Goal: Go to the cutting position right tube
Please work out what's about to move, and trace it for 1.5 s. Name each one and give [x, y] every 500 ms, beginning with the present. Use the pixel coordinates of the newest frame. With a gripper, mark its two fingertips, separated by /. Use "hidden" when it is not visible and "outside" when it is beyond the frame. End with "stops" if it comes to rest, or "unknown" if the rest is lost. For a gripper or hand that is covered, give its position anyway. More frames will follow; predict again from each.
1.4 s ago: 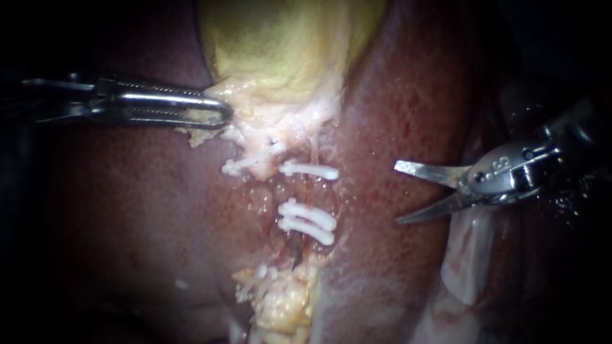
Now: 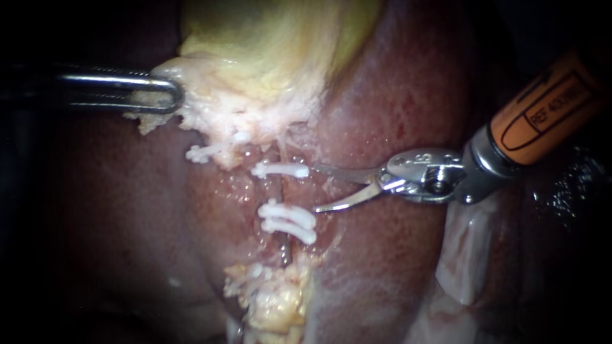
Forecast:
right gripper: [312, 165]/[314, 210] [288, 175]/[295, 219] [265, 185]/[277, 228] [235, 193]/[249, 234]

